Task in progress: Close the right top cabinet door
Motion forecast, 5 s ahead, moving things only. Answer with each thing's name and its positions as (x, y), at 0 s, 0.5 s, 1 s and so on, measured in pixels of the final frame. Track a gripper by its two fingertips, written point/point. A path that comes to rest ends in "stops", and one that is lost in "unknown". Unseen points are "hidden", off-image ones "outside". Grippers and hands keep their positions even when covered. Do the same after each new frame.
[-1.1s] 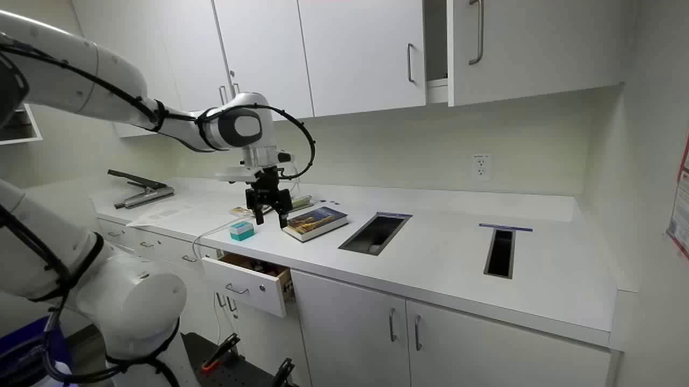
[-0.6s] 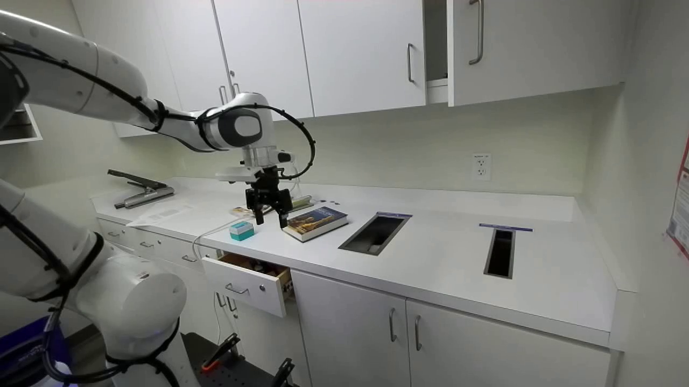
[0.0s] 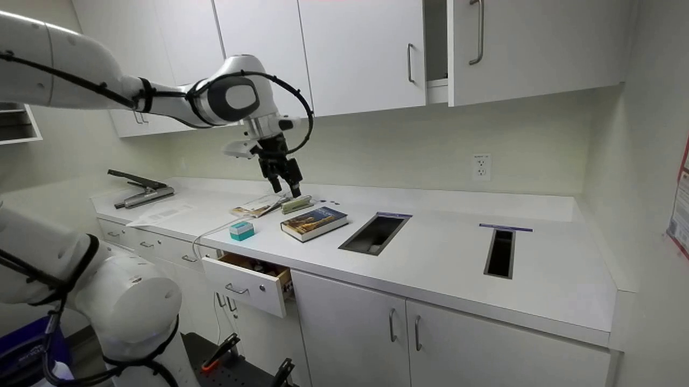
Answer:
white cabinet door with metal handle: (539, 47) (539, 47) (539, 47) (539, 47) (539, 47) (539, 47) (539, 47) (538, 47) (533, 47) (526, 47) (522, 47)
gripper: (297, 196)/(279, 191) (312, 149)/(298, 143) (329, 133)/(317, 124) (373, 100)/(367, 85) (409, 67)/(411, 42) (412, 64)/(415, 38) (452, 12)/outside (471, 22)/(472, 18) (450, 43)/(450, 43) (435, 51)/(435, 51) (429, 63)/(429, 63)

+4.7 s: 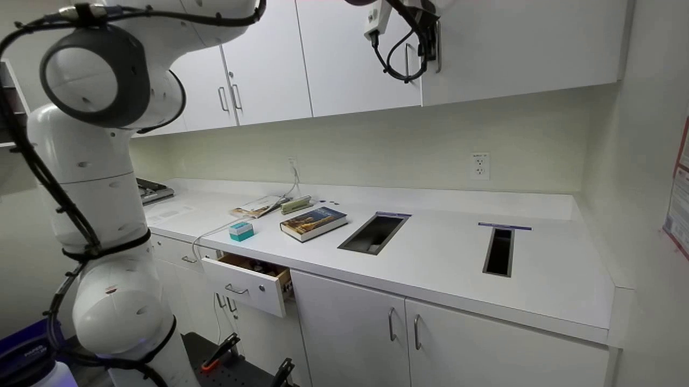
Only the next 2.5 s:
gripper: (432, 59)/(432, 58) (428, 65)/(428, 65) (429, 68)/(429, 68) (428, 63)/(428, 63) (436, 39)/(436, 38) (420, 56)/(420, 56)

